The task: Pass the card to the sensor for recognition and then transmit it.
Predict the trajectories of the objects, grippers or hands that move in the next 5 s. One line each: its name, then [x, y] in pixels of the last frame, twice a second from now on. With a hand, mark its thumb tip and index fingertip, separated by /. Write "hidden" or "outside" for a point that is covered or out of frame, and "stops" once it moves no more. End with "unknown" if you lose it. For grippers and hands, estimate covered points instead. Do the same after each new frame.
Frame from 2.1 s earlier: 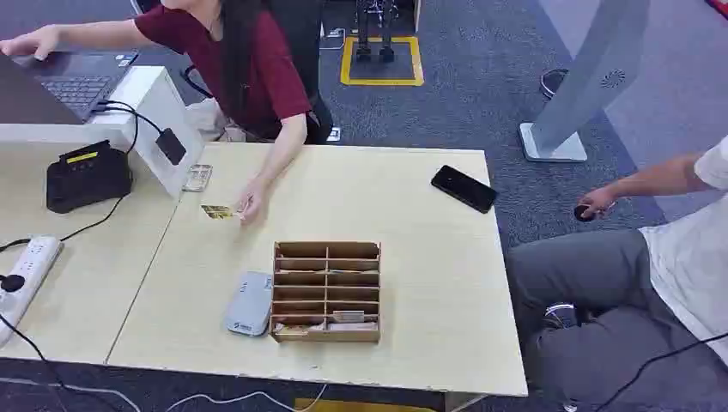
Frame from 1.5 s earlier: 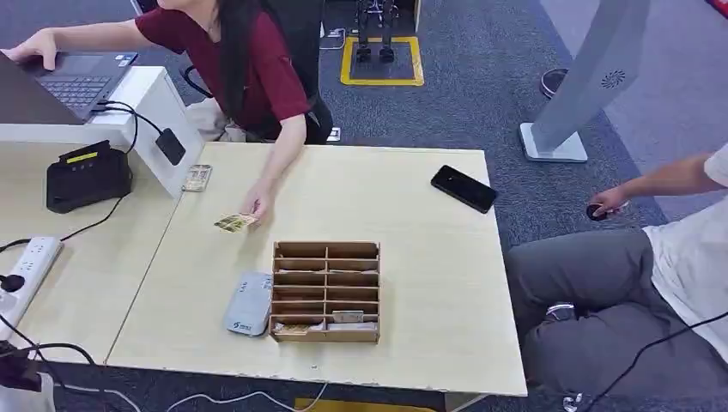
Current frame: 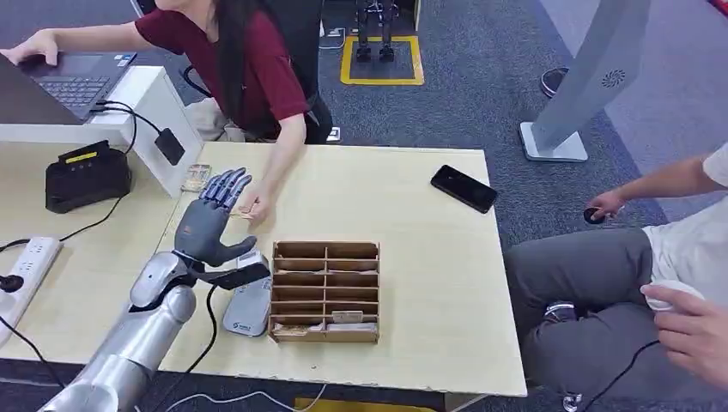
yellow patterned card: [230, 213] [231, 214] [231, 214] [231, 215] [235, 229] [239, 244] [239, 246] [238, 239] [237, 233] [233, 240] [223, 257]
robot hand: [254, 239]/[250, 176] [255, 245]/[258, 186] [253, 246]/[258, 188] [251, 247]/[258, 190] [249, 254]/[254, 195] [247, 260]/[251, 200] [244, 256]/[247, 207] [241, 245]/[244, 216] [237, 233]/[241, 224] [230, 239]/[233, 232] [218, 254]/[222, 247]
left hand of person in red: [53, 64]/[6, 57] [54, 65]/[10, 61] [52, 66]/[13, 62] [51, 66]/[15, 64] [110, 87]/[86, 86] [170, 109]/[158, 107] [194, 118]/[187, 117] stops
right hand of person in red: [245, 211]/[247, 219] [247, 212]/[248, 219] [247, 212]/[248, 219] [248, 213]/[247, 219] [248, 222]/[251, 227] [247, 231]/[254, 235] [246, 234]/[255, 239] [246, 234]/[253, 240] [245, 234]/[252, 241] [239, 237]/[245, 245] [225, 243]/[235, 250]
right hand of person in white: [685, 290]/[642, 289] [689, 299]/[644, 299] [695, 305]/[650, 306] [700, 307]/[657, 308] [706, 315]/[665, 318] [712, 322]/[673, 327] outside outside outside outside [723, 403]/[700, 399]

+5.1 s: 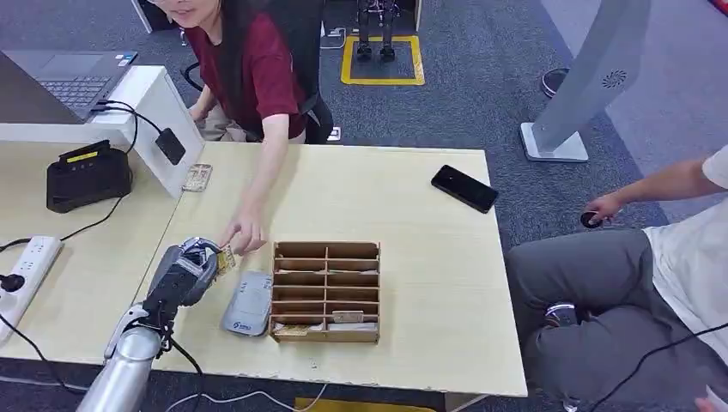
yellow patterned card: [221, 261] [221, 259] [227, 253] [237, 250] [230, 249] [222, 248] [201, 265] [205, 262] [209, 255] [224, 262] [242, 276]
robot hand: [216, 257]/[220, 250] [216, 266]/[221, 260] [214, 262]/[219, 256] [205, 243]/[205, 226] [205, 257]/[207, 223] [205, 271]/[208, 220] [196, 284]/[204, 223] [197, 274]/[202, 232] [203, 257]/[207, 250] [217, 265]/[221, 257] [235, 278]/[238, 267]
right hand of person in red: [222, 245]/[233, 252] [226, 245]/[231, 249] [240, 240]/[244, 245] [253, 238]/[256, 243] [248, 235]/[251, 240] [243, 232]/[246, 237] [224, 248]/[225, 254] [225, 250]/[227, 255] [209, 169]/[205, 170] [186, 40]/[177, 30] [184, 26]/[176, 11]
right hand of person in white: [723, 403]/[700, 399] [726, 387]/[713, 384] outside outside outside [721, 354]/[687, 362] [724, 356]/[694, 364] [726, 358]/[704, 366] [726, 355]/[714, 364] outside [715, 347]/[679, 353]

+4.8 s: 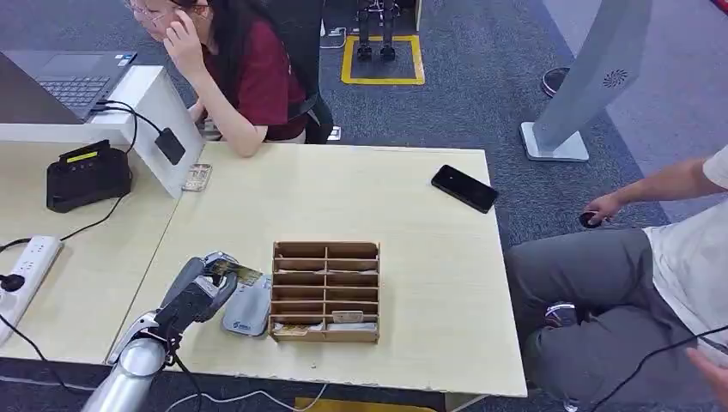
yellow patterned card: [240, 272] [245, 281] [250, 277] [254, 273] [255, 257] [251, 226] [209, 171] [202, 144] [199, 146] [202, 161] [195, 176]
wooden card organizer: [325, 291] [325, 291] [325, 291] [325, 291] [331, 292] [345, 292] stops
robot hand: [232, 274]/[235, 264] [239, 283]/[242, 272] [244, 280]/[246, 268] [248, 277]/[251, 265] [250, 261]/[250, 250] [249, 230]/[239, 222] [206, 175]/[198, 166] [202, 156]/[196, 137] [220, 186]/[193, 129] [257, 236]/[237, 163] [290, 271]/[285, 196]
left hand of person in red: [197, 118]/[190, 117] [193, 110]/[185, 108] outside outside outside [193, 99]/[184, 106] [197, 120]/[189, 117] [197, 119]/[189, 117] [195, 118]/[187, 117] [193, 117]/[185, 116] [162, 97]/[155, 93]
right hand of person in red: [185, 26]/[177, 11] [181, 25]/[173, 11] [182, 28]/[174, 15] [184, 29]/[176, 16] [186, 51]/[179, 45] [188, 102]/[181, 109] [250, 165]/[252, 173] [219, 143]/[216, 151] [214, 143]/[212, 152] [210, 154]/[212, 163] [200, 164]/[204, 172]
right hand of person in white: [725, 351]/[688, 352] [702, 343]/[664, 355] [677, 341]/[646, 355] [660, 342]/[631, 356] [679, 338]/[653, 355] [723, 332]/[706, 359] [696, 323]/[649, 325] [683, 320]/[637, 320] [690, 326]/[643, 326] outside outside

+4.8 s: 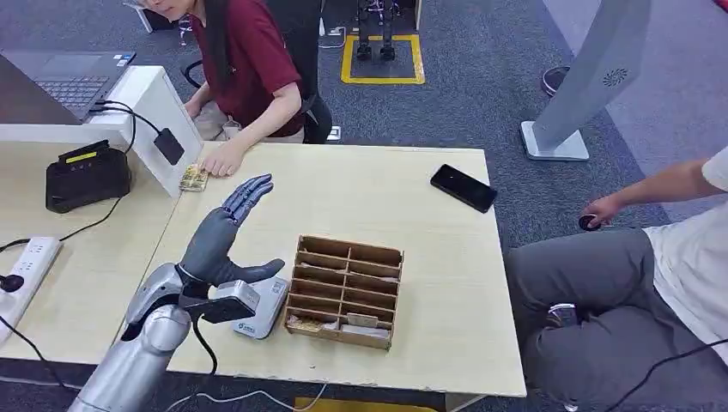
tan card: hidden hidden hidden hidden hidden hidden hidden [308, 261] [274, 218] [240, 174] [221, 149]
robot hand: [283, 263]/[272, 184] [300, 284]/[305, 214] [313, 300]/[331, 237] [312, 298]/[330, 234] [314, 299]/[332, 237] [315, 296]/[331, 246] [313, 284]/[323, 260] [298, 258]/[304, 250] [263, 212]/[269, 204] [227, 166]/[233, 157] [214, 142]/[218, 133]
left hand of person in red: [193, 117]/[185, 116] [115, 66]/[108, 57] [55, 35]/[38, 21] [65, 64]/[11, 55] [67, 64]/[12, 56] [64, 65]/[12, 57] [58, 67]/[10, 58] [55, 68]/[9, 58] outside outside [197, 114]/[185, 115]
right hand of person in red: [201, 165]/[205, 172] [198, 163]/[204, 171] [195, 162]/[203, 170] [195, 162]/[202, 170] [196, 162]/[202, 169] [197, 161]/[203, 168] [198, 161]/[203, 168] [203, 158]/[208, 165] [214, 152]/[219, 160] [226, 146]/[230, 155] [227, 138]/[225, 150]
right hand of person in white: outside outside [726, 252]/[720, 258] [725, 252]/[712, 258] [721, 253]/[702, 257] [720, 256]/[698, 259] [721, 263]/[701, 267] [722, 267]/[703, 272] outside outside [705, 290]/[668, 299]

